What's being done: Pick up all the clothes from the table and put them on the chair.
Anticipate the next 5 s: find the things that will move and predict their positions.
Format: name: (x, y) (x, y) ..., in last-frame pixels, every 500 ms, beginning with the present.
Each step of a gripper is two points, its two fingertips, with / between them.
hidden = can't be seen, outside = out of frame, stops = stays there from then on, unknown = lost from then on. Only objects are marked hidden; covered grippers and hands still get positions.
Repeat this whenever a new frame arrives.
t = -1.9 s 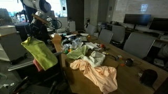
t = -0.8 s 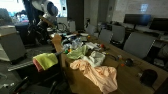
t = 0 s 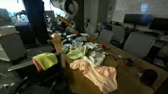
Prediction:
gripper: (60, 41)/(51, 36) (72, 45)/(64, 41) (74, 54)/(68, 50) (73, 61)/(70, 56) (75, 63)/(73, 58) (76, 63)/(75, 58) (78, 64)/(77, 59) (82, 63)/(81, 58) (82, 63)/(81, 58) (79, 66)/(78, 61) (79, 67)/(78, 62)

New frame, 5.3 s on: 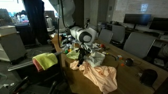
peach shirt: (98, 75) (98, 75) (97, 73) (95, 71) (89, 67) (85, 64) (81, 56) (76, 48) (68, 48) (58, 49) (49, 51)
gripper: (78, 67)/(78, 63) (78, 65)/(78, 65) (77, 61)/(77, 60) (75, 52)/(75, 51) (72, 46)/(72, 45) (72, 42)/(72, 42) (72, 33)/(72, 33) (71, 25)/(71, 25) (60, 26)/(60, 26) (45, 30)/(45, 30) (40, 32)/(40, 32)

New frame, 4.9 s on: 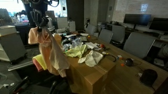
peach shirt: (50, 51) (45, 52) (40, 53) (39, 55) (40, 55) (39, 55) (42, 57) (44, 59) (44, 60) (45, 61) (45, 62)
gripper: (41, 32)/(40, 31) (37, 33)/(36, 33) (29, 35)/(28, 35) (28, 38)/(27, 38) (31, 38)/(30, 38) (29, 38)/(28, 38) (35, 41)/(34, 40) (42, 44)/(41, 43) (44, 44)/(42, 43) (48, 44)/(43, 41) (62, 40)/(55, 35)

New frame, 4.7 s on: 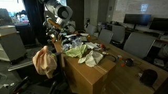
gripper: (54, 43)/(47, 38) (69, 38)/(62, 33) (78, 40)/(73, 35) (81, 50)/(78, 46) (82, 58)/(80, 54) (82, 60)/(81, 56) (84, 60)/(83, 55) (86, 62)/(86, 57) (89, 62)/(89, 57) (91, 59)/(91, 55) (91, 60)/(91, 56)

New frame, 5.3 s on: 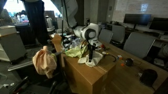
white towel: (92, 59) (91, 59) (89, 58) (83, 54) (76, 50) (67, 49) (58, 50) (49, 50) (47, 53) (45, 55) (38, 56)
gripper: (90, 62)/(90, 58) (89, 62)/(89, 60) (85, 56)/(85, 56) (81, 46)/(81, 46) (75, 41)/(75, 41) (66, 38)/(66, 37) (58, 37)/(57, 36) (48, 37)/(47, 36) (43, 38)/(42, 37) (43, 39)/(42, 39) (36, 39)/(35, 40)

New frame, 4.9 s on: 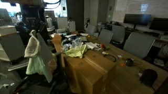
white towel: (39, 56) (31, 57) (29, 57) (29, 54) (28, 53) (28, 53) (28, 53) (30, 55) (30, 55) stops
gripper: (37, 39)/(36, 40) (29, 39)/(28, 39) (28, 38)/(26, 38) (26, 36)/(24, 36) (25, 35)/(24, 35) (26, 36)/(25, 36) (29, 37)/(28, 37) (33, 40)/(32, 39) (34, 41)/(33, 41) stops

